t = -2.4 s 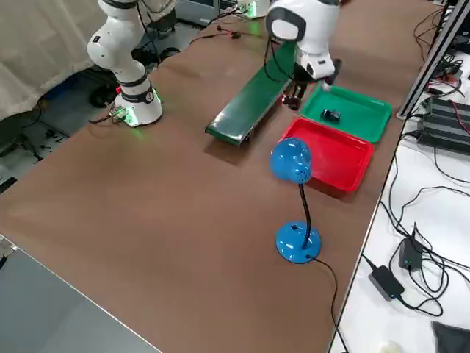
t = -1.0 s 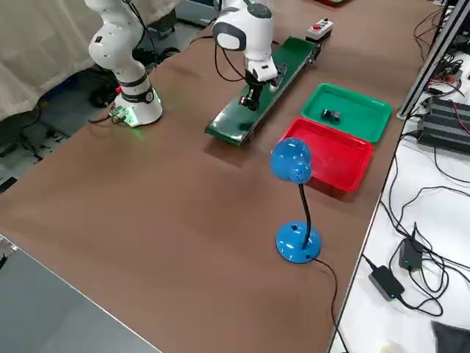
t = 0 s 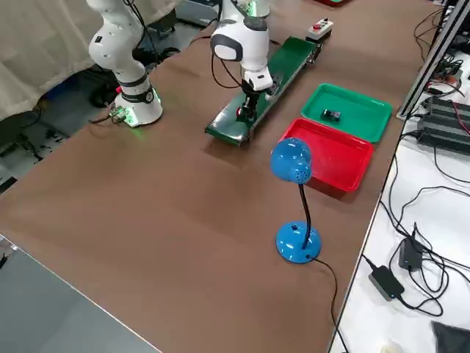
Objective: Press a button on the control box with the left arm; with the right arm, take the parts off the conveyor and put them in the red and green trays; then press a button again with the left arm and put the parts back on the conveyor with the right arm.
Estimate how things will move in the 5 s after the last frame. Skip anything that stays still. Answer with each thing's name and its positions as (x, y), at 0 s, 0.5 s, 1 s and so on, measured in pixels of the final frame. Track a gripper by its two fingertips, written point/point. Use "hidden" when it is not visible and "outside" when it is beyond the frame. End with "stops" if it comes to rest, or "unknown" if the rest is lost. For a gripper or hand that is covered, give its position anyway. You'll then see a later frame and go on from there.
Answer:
robot's right gripper: (250, 117)/(253, 112) (254, 118)/(260, 106) (278, 95)/(285, 79) (304, 86)/(313, 72) (321, 95)/(333, 81) (329, 109)/(339, 95) (325, 118)/(334, 105) stops

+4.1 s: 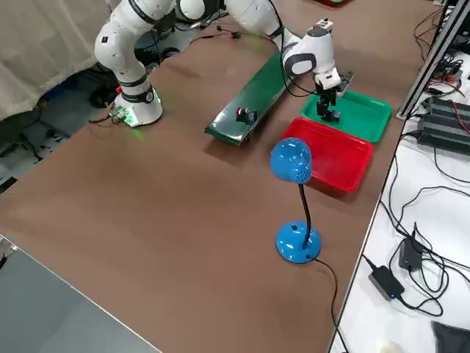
green-capped push-button part: (331, 115) (331, 115) (331, 115) (331, 115) (331, 115) (331, 115) (331, 115) (332, 114) (329, 106) (323, 92) (318, 79)
robot's right gripper: (325, 118)/(333, 105) (326, 118)/(334, 105) (326, 118)/(334, 105) (326, 118)/(334, 105) (326, 119)/(334, 105) (327, 118)/(335, 105) (327, 119)/(333, 109) (330, 118)/(334, 111) (330, 117)/(333, 111) (328, 111)/(331, 106) (321, 84)/(325, 79)

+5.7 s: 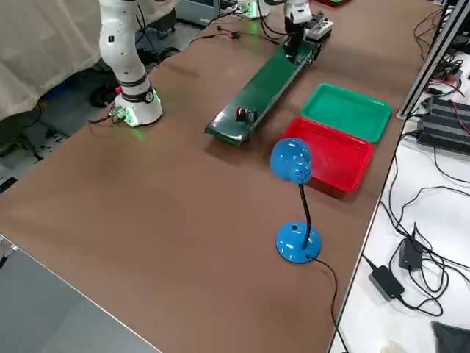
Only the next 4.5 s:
green-capped push-button part: (291, 57) (287, 59) (283, 62) stops
robot's right gripper: (291, 61)/(295, 57) (282, 61)/(286, 56) (280, 64)/(283, 59) (280, 66)/(284, 62) (278, 68)/(286, 58) (287, 69)/(296, 58) (305, 65)/(313, 54) (309, 62)/(318, 49) (289, 53)/(303, 39) (283, 38)/(300, 25)

